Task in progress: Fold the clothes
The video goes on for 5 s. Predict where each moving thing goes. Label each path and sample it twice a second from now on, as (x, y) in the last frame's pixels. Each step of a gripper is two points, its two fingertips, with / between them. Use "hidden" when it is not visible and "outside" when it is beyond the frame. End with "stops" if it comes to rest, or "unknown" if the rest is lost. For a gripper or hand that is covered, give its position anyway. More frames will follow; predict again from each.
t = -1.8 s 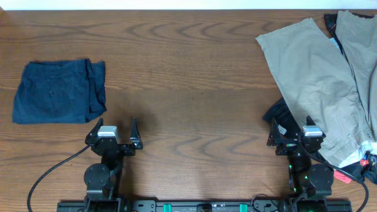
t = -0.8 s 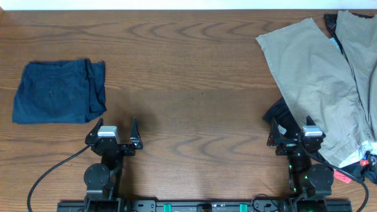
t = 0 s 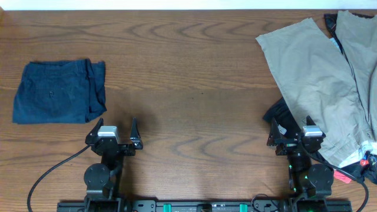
khaki shorts: (331, 87) (331, 87) (331, 87) (331, 87) (331, 87) (331, 87) (331, 87) (331, 87) (332, 86) (323, 83) (311, 80)
robot's left gripper: (104, 119)/(134, 120) (104, 119)/(135, 120) (104, 119)/(135, 120) (104, 120)/(135, 120) (106, 121)/(136, 121) (106, 117)/(137, 116) (111, 118)/(141, 117) stops
robot's right gripper: (273, 119)/(306, 117) (273, 119)/(306, 117) (273, 119)/(306, 117) (273, 118)/(306, 117) (274, 120)/(306, 120) (281, 114)/(312, 118) (286, 101)/(303, 103) (288, 105)/(299, 106) (295, 104)/(295, 104) (298, 99)/(298, 99) (270, 57)/(270, 57)

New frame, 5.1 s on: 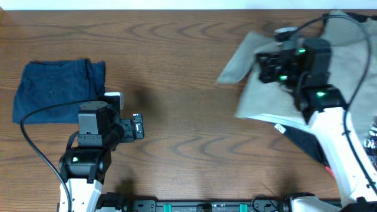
khaki shorts: (309, 79) (277, 82) (265, 84) (265, 85) (264, 84) (262, 83) (261, 82) (256, 83) (252, 84) (252, 84) (245, 87)
robot's left gripper: (112, 117)/(141, 117) (113, 118)/(142, 117) (114, 118)/(142, 112) (129, 101)/(153, 94) (160, 101)/(181, 95) (179, 92)/(185, 90) (162, 62)/(163, 62) (130, 64)/(148, 47) (169, 112)/(192, 104) (198, 139)/(224, 134) (199, 147)/(199, 147)
robot's right gripper: (252, 56)/(252, 56) (212, 79)/(212, 79) (213, 109)/(229, 106) (222, 105)/(248, 101) (235, 110)/(261, 109) (235, 112)/(262, 112) (235, 112)/(262, 112) (235, 112)/(262, 111) (243, 113)/(271, 113) (266, 111)/(296, 116) (266, 113)/(296, 118)

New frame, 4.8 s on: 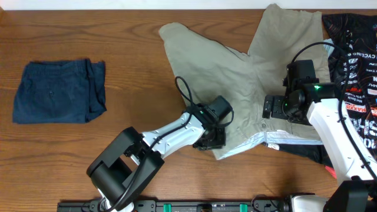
khaki shorts: (252, 84) (235, 90) (226, 91) (226, 91) (222, 88) (199, 85) (172, 86) stops
robot's left gripper: (213, 146)/(220, 146) (145, 108)/(146, 108) (112, 94)/(129, 82) (146, 125)/(167, 117) (168, 131)/(169, 131) (102, 54)/(112, 49) (111, 107)/(138, 94) (136, 149)/(163, 140) (141, 163)/(165, 146) (146, 166)/(168, 149) (147, 166)/(169, 148)
robot's right gripper: (266, 112)/(296, 117) (266, 113)/(296, 118) (266, 111)/(296, 117) (266, 112)/(296, 117) (266, 112)/(296, 117) (266, 112)/(296, 118) (266, 110)/(296, 116) (269, 109)/(299, 116) (271, 98)/(297, 108) (279, 98)/(284, 100) (311, 124)/(315, 126)

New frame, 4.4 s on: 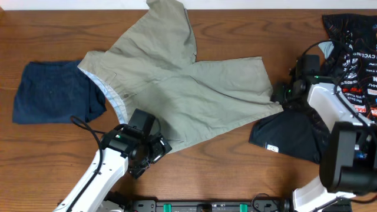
khaki shorts: (171, 86) (171, 86) (171, 86) (171, 86) (171, 86) (171, 86) (178, 88) (183, 90) (188, 91) (201, 89) (213, 94)
black printed cycling jersey: (337, 101) (342, 101) (346, 100) stops
robot's left gripper: (146, 167)/(168, 149) (147, 166)/(169, 148) (147, 166)/(169, 148) (147, 166)/(169, 148) (147, 166)/(169, 148) (147, 166)/(169, 148) (145, 170)/(167, 151) (148, 175)/(166, 153) (159, 155)/(159, 154) (163, 136)/(163, 136) (150, 142)/(151, 142)
robot's right gripper: (273, 96)/(287, 102) (300, 116)/(304, 118) (351, 130)/(352, 131) (305, 97)/(314, 103) (276, 108)/(287, 115) (272, 106)/(279, 111) (280, 117)/(280, 117) (294, 115)/(294, 115) (295, 118)/(295, 118) (330, 122)/(330, 122) (345, 102)/(345, 102)

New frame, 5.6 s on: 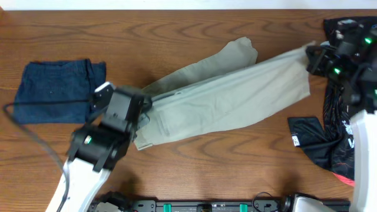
khaki shorts: (226, 98) (202, 97) (199, 98) (196, 99) stops
robot's left gripper: (129, 111)/(130, 111) (120, 108)/(120, 107) (109, 116)/(123, 105) (136, 98)/(150, 92) (152, 109)/(165, 106) (152, 110)/(165, 107) (153, 109)/(166, 106) (157, 109)/(170, 107) (157, 114)/(170, 112) stops
robot's right gripper: (309, 48)/(309, 48) (268, 32)/(268, 32) (242, 44)/(252, 43) (272, 87)/(276, 87) (260, 100)/(264, 101) (239, 73)/(247, 73) (257, 88)/(264, 89) (271, 95)/(282, 99) (265, 92)/(275, 97) (268, 93)/(276, 96) (255, 77)/(264, 80)

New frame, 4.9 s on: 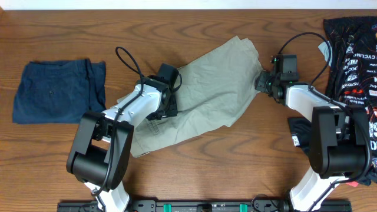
khaki shorts: (194, 99) (193, 99) (190, 99) (191, 99) (192, 99) (193, 99) (197, 101) (200, 103) (201, 103) (201, 103) (206, 106)
robot's right gripper: (258, 79)/(267, 82) (250, 72)/(250, 72) (222, 52)/(226, 51) (251, 74)/(257, 77) (250, 83)/(258, 84) (244, 80)/(244, 80) (276, 104)/(276, 104) (278, 90)/(286, 93) (228, 74)/(239, 73) (227, 81)/(227, 81) (278, 105)/(278, 105)

